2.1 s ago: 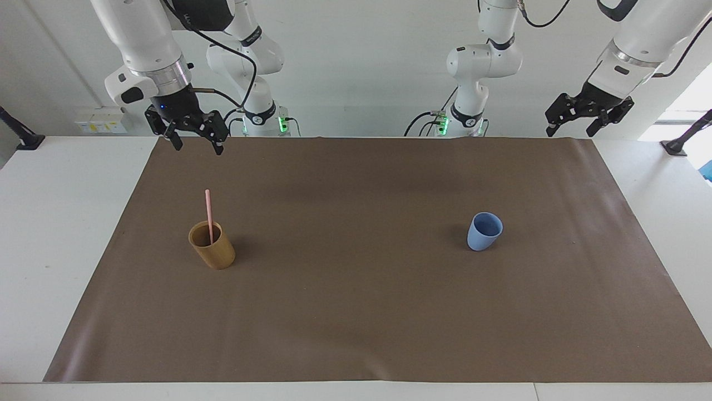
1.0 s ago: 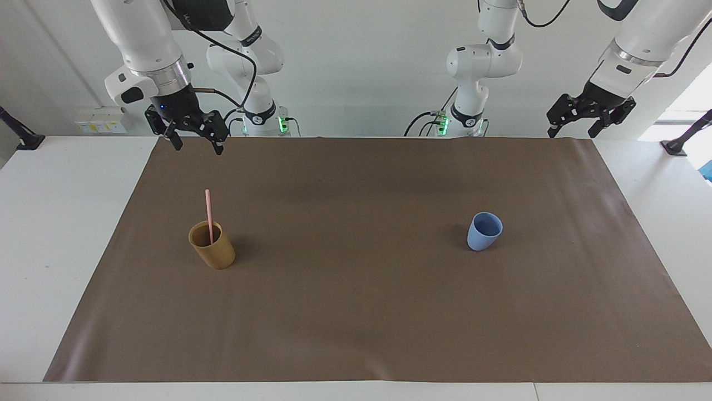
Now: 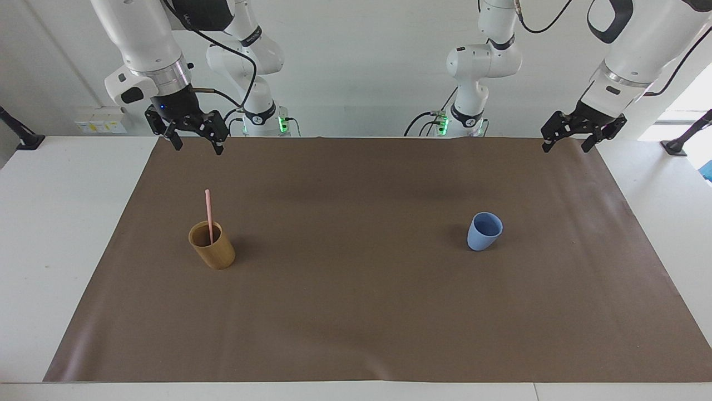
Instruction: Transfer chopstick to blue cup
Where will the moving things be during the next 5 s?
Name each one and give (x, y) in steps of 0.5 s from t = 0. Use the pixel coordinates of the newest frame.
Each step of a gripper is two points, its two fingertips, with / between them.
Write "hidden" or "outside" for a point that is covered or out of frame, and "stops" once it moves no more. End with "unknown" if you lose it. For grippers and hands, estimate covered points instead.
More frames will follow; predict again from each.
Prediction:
blue cup: (484, 231) (484, 231) (484, 231) (484, 231) (484, 231) (479, 229) (457, 224) (382, 218) (360, 219) stops
robot's left gripper: (549, 149)/(586, 148) (540, 169)/(575, 169) (521, 196)/(554, 196) (495, 224)/(525, 221) (492, 230)/(515, 227) (498, 230)/(500, 230) (472, 221)/(473, 220) (389, 216)/(390, 215) (372, 216)/(374, 216) (367, 221)/(372, 220) (364, 218)/(394, 213)
robot's right gripper: (181, 147)/(219, 151) (181, 147)/(219, 151) (181, 147)/(219, 151) (181, 147)/(219, 151) (181, 147)/(219, 151) (181, 147)/(219, 151) (181, 147)/(219, 151) (181, 147)/(219, 151) (181, 147)/(218, 152) (173, 175)/(211, 178) (192, 199)/(225, 199)

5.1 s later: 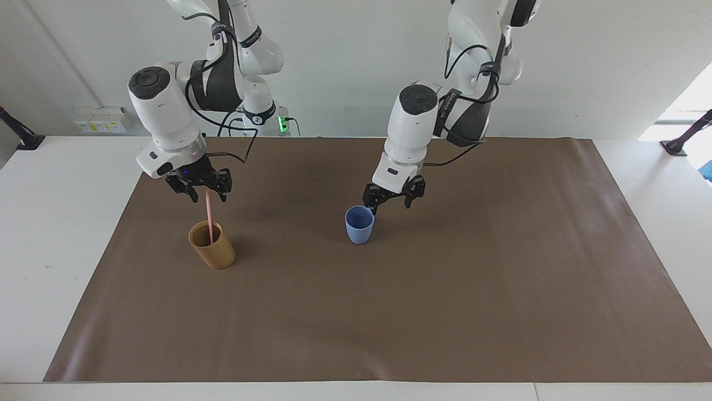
pink chopstick: (210, 224) (209, 225) (208, 214) (235, 190) (305, 182) (353, 187) (361, 198) (357, 210) stops
robot's left gripper: (373, 214)/(404, 208) (449, 196)/(482, 191) (521, 188)/(558, 188) (542, 147)/(580, 149) (541, 135)/(580, 137) stops
robot's right gripper: (196, 199)/(224, 199) (206, 203)/(209, 203) (197, 188)/(201, 188) (218, 150)/(222, 150) (307, 144)/(311, 144) (357, 153)/(360, 154) (357, 168)/(360, 169) (354, 187)/(357, 188) (340, 186)/(358, 192) (306, 183)/(341, 187) (232, 147)/(271, 151)

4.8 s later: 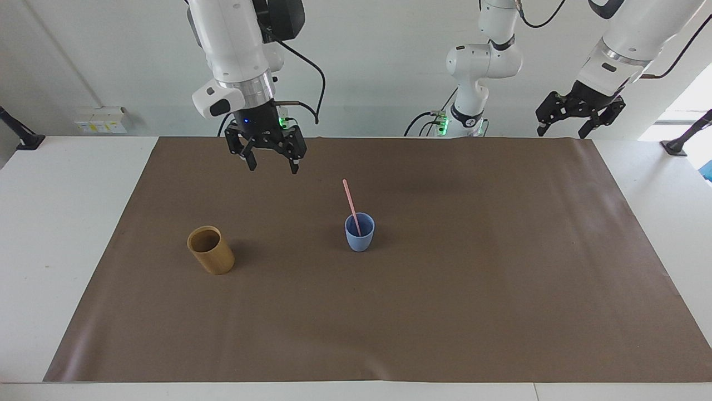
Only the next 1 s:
robot's right gripper: (253, 166)/(292, 169) (193, 130)/(234, 134) (183, 133)/(224, 136)

